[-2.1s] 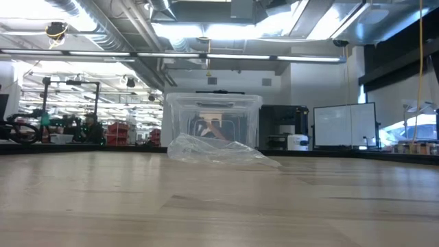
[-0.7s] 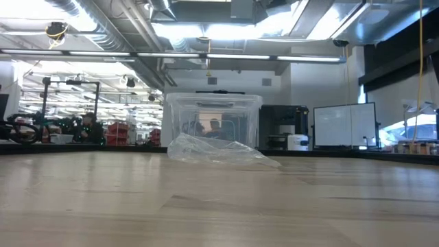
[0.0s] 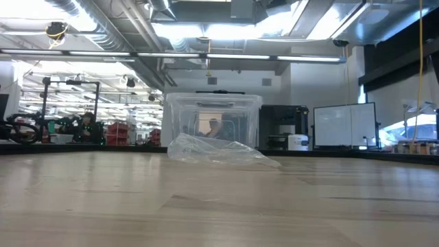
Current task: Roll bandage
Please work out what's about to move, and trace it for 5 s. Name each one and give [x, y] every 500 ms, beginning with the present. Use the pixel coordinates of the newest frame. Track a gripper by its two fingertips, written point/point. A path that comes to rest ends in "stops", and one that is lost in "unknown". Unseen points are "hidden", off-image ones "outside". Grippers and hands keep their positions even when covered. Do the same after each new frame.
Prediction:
green bandage roll: hidden hidden hidden [268, 14] [268, 62] [269, 142] [264, 157] [262, 157] [256, 154] [261, 154] [260, 154]
robot's left gripper: outside outside outside outside [251, 76]/[252, 76] [231, 159]/[232, 159] [185, 162]/[179, 166] [237, 101]/[239, 101] [218, 133]/[215, 131] [201, 151]/[199, 152] [236, 79]/[236, 77]
robot's right gripper: outside outside outside outside [257, 71]/[252, 75] [255, 144]/[251, 138] [257, 150]/[252, 143] [255, 147]/[250, 141] [256, 148]/[251, 142] [256, 149]/[251, 143] [253, 145]/[249, 139]

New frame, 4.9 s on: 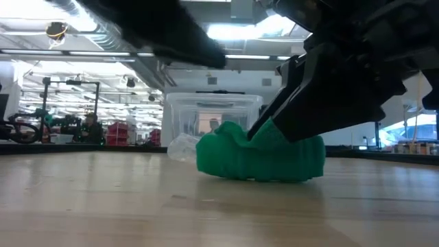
robot's left gripper: [225, 64]/[225, 60] [226, 136]/[225, 135] [229, 139]/[228, 140] [228, 140]/[228, 140] [228, 140]/[228, 141] [203, 124]/[203, 123] [234, 133]/[234, 132] [236, 159]/[237, 160] [232, 162]/[234, 164] [231, 145]/[232, 146] [233, 141]/[233, 143]
robot's right gripper: [253, 145]/[249, 139] [255, 147]/[250, 142] [317, 187]/[289, 172] [345, 91]/[307, 98] [270, 155]/[259, 147] [270, 183]/[261, 172] [270, 183]/[261, 172] [273, 166]/[259, 156] [273, 188]/[263, 171] [264, 177]/[262, 172] [262, 180]/[260, 174]

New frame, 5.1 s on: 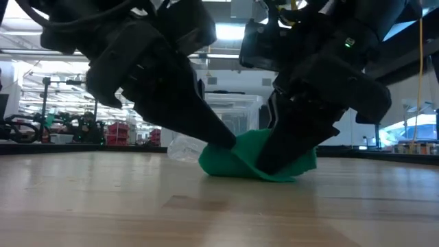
green bandage roll: [258, 155] [261, 152] [262, 150] [250, 161] stops
clear plastic bag: [217, 152] [217, 152] [217, 152] [217, 152] [217, 152] [161, 152] [155, 152] [149, 152] [147, 152] [145, 154] [143, 152]
robot's left gripper: [235, 145]/[235, 146] [231, 150]/[232, 152] [230, 151]/[231, 153] [223, 82]/[221, 80] [212, 110]/[212, 111] [150, 150]/[146, 153] [152, 112]/[151, 114] [147, 156]/[147, 159] [145, 163]/[146, 166] stops
robot's right gripper: [262, 181]/[261, 175] [285, 163]/[272, 157] [271, 159]/[269, 159] [337, 116]/[315, 123] [308, 157]/[299, 136] [256, 141]/[254, 143] [230, 156]/[221, 132] [218, 170]/[205, 147] [201, 169]/[191, 151] [226, 161]/[218, 150] [200, 165]/[192, 150]

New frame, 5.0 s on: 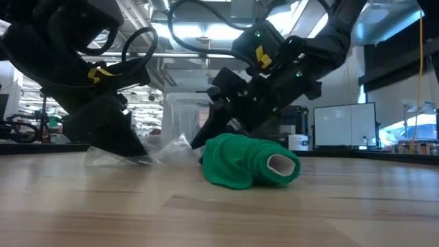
clear plastic bag: [143, 152] [141, 152] [132, 152] [121, 153] [99, 154] [77, 155] [70, 155] [65, 153] [72, 150] [72, 150] [60, 150]
robot's left gripper: [148, 162]/[148, 165] [148, 162]/[148, 165] [138, 155]/[137, 158] [148, 154]/[148, 155] [119, 149]/[118, 153] [128, 103]/[125, 101] [100, 155]/[97, 163] [113, 141]/[105, 143] [86, 168]/[66, 174] [57, 161]/[46, 165] [15, 165]/outside
robot's right gripper: [200, 165]/[192, 150] [192, 154]/[188, 145] [176, 125]/[174, 111] [191, 151]/[190, 150] [185, 151]/[179, 157] [171, 146]/[174, 149] [170, 149]/[174, 158] [153, 131]/[163, 135] [129, 138]/[143, 141] [121, 161]/[134, 170] [115, 160]/[133, 170]

